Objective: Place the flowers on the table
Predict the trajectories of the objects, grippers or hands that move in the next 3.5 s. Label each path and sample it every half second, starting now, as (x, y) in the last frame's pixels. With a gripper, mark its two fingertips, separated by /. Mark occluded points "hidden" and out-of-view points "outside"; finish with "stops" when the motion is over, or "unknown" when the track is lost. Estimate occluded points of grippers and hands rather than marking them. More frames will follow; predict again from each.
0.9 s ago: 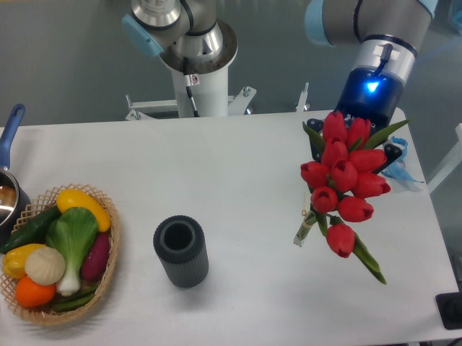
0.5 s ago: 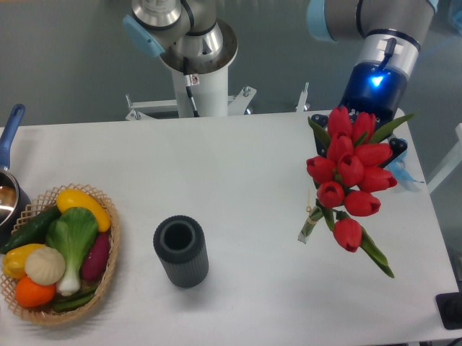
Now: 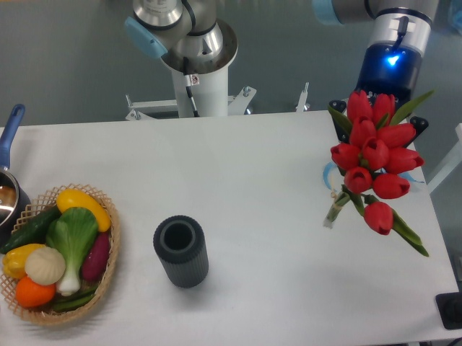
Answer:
red tulip bouquet: (375, 161) (357, 186) (330, 209) (315, 229) (299, 236) (289, 229) stops
gripper: (368, 179)/(348, 174) (368, 188)/(350, 185) (339, 202)/(327, 197) (329, 226)/(319, 219) (328, 236)/(304, 218) (319, 222)/(290, 199) (339, 192)/(301, 172) (388, 142)/(353, 116)

